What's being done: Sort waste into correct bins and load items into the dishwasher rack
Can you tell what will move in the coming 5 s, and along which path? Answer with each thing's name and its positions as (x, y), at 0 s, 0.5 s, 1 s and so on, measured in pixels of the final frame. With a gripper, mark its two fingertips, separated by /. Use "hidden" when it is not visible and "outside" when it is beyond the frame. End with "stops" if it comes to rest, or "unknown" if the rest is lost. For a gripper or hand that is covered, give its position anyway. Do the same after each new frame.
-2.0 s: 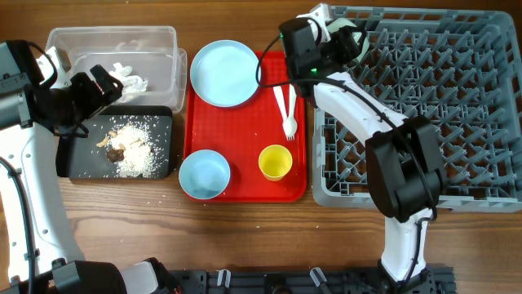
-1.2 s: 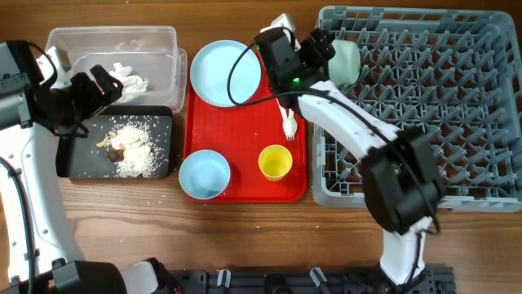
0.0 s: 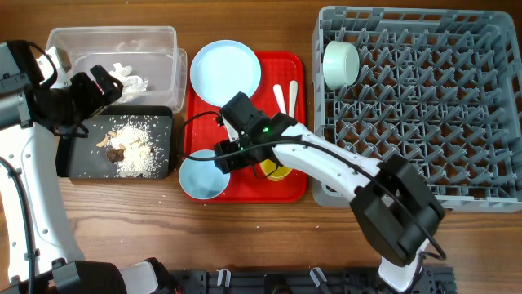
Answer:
light blue bowl: (205, 174) (205, 174) (266, 129) (327, 85) (363, 86) (373, 96) (371, 105) (363, 112) (349, 128) (341, 138) (340, 139)
robot's right gripper: (218, 163)/(236, 158) (224, 164)/(232, 162) (228, 163)/(228, 163) (344, 84)/(344, 84) (398, 86)/(398, 86) (378, 95)/(378, 95) (378, 101)/(378, 101) (368, 108)/(371, 106) (330, 126)/(344, 114) (287, 90)/(321, 72) (222, 73)/(258, 53)

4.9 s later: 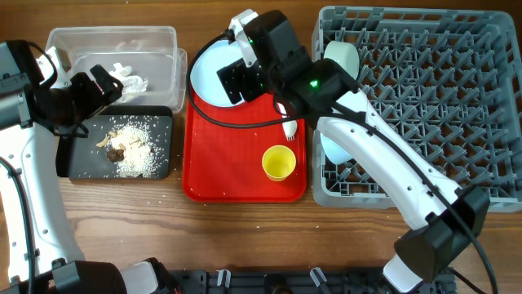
light blue plate: (225, 73) (225, 73) (225, 73) (225, 73) (223, 80) (228, 87) (307, 26) hidden (407, 62) (394, 70) (392, 71)
robot's right gripper: (222, 75)/(260, 53) (240, 72)/(273, 68) (244, 80)/(269, 80) (247, 89)/(264, 91) (256, 95)/(256, 95) (264, 80)/(264, 80) (371, 19)/(372, 19) (446, 37)/(447, 37) (430, 54)/(430, 54) (381, 56)/(409, 52) (353, 42)/(402, 32)

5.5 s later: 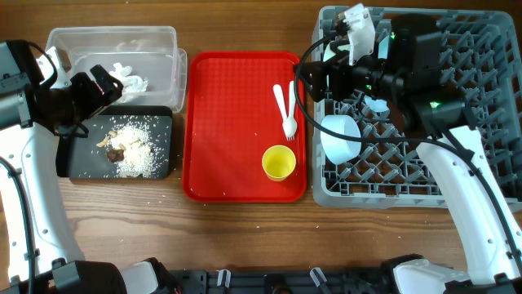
yellow cup: (279, 163) (279, 163) (279, 163) (279, 163) (279, 163) (278, 160) (277, 157) (269, 127) (262, 97) (260, 89) (258, 87)
robot's left gripper: (87, 111)/(121, 85) (87, 111)/(121, 85) (84, 104)/(118, 79) (127, 105)/(156, 79) (248, 133)/(276, 137) (265, 158)/(274, 160) (264, 155)/(264, 155) (255, 124)/(255, 124) (252, 99)/(252, 99) (253, 95)/(253, 95) (253, 94)/(253, 94)
robot's right gripper: (295, 69)/(329, 48) (292, 80)/(324, 72) (334, 78)/(368, 84) (369, 72)/(404, 85) (369, 73)/(404, 86) (369, 74)/(404, 87) (369, 74)/(404, 87) (331, 75)/(360, 80) (280, 91)/(301, 79) (275, 97)/(285, 81) (275, 103)/(280, 84)

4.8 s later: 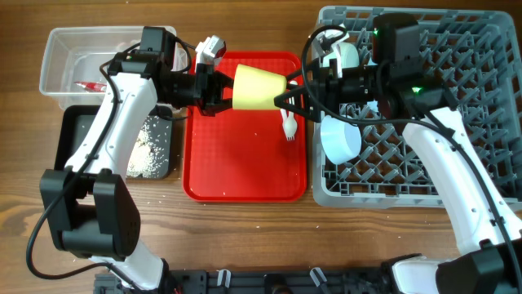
yellow cup: (259, 87) (258, 87) (258, 87) (286, 80) (313, 74) (346, 104) (383, 158) (383, 166) (380, 163) stops
robot's left gripper: (253, 94)/(253, 94) (253, 94)/(253, 94) (253, 93)/(253, 93) (254, 95)/(253, 93) (254, 99)/(253, 88) (220, 111)/(245, 105) (186, 107)/(222, 104) (170, 105)/(208, 99) stops
robot's right gripper: (276, 102)/(281, 84) (267, 107)/(271, 88) (264, 105)/(268, 86) (264, 102)/(267, 86) (303, 76)/(310, 67) (354, 109)/(377, 112) (377, 157)/(405, 164) (376, 161)/(404, 168) (367, 159)/(401, 167) (367, 157)/(403, 166) (376, 119)/(414, 129)

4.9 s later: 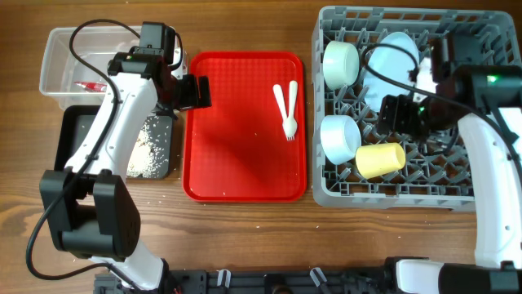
white plastic spoon: (285, 111) (285, 111) (285, 111) (285, 111) (285, 111) (285, 111) (286, 114) (287, 118) (289, 109) (327, 95) (385, 94)
white plastic fork: (291, 111) (291, 111) (291, 111) (291, 111) (291, 111) (291, 111) (290, 113) (287, 117) (284, 120) stops
robot's left gripper: (170, 106)/(208, 100) (169, 106)/(207, 98) (133, 119)/(167, 98) stops
robot's right gripper: (377, 126)/(416, 136) (330, 92)/(362, 91) (279, 77)/(310, 75) (278, 101)/(304, 99) (276, 112)/(299, 109) (277, 119)/(297, 118) (284, 122)/(289, 122) (286, 126)/(288, 126) (285, 101)/(287, 101) (310, 94)/(313, 93) (383, 97)/(385, 97)

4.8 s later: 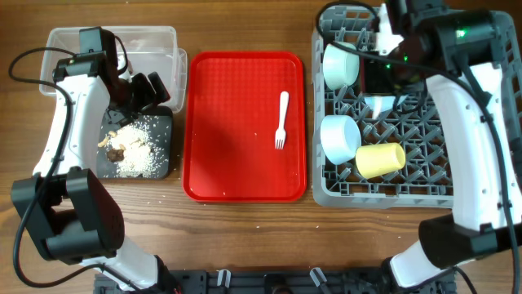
white plastic spoon: (381, 90) (392, 100) (400, 107) (409, 115) (414, 118) (414, 118) (414, 118) (414, 118) (414, 118) (414, 118) hidden
white plastic fork: (281, 121) (281, 121) (281, 121) (281, 121) (281, 121) (281, 121) (281, 121) (282, 124) (282, 132) (292, 138) (340, 136)
robot's right gripper: (373, 86)/(376, 85) (387, 95)/(390, 96) (406, 109)/(408, 111) (396, 102)/(409, 113) (320, 84)/(339, 86) (270, 118)/(287, 119) (271, 130)/(289, 132) (276, 131)/(290, 133) (284, 131)/(285, 131) (281, 131)/(282, 131) (352, 92)/(353, 92)

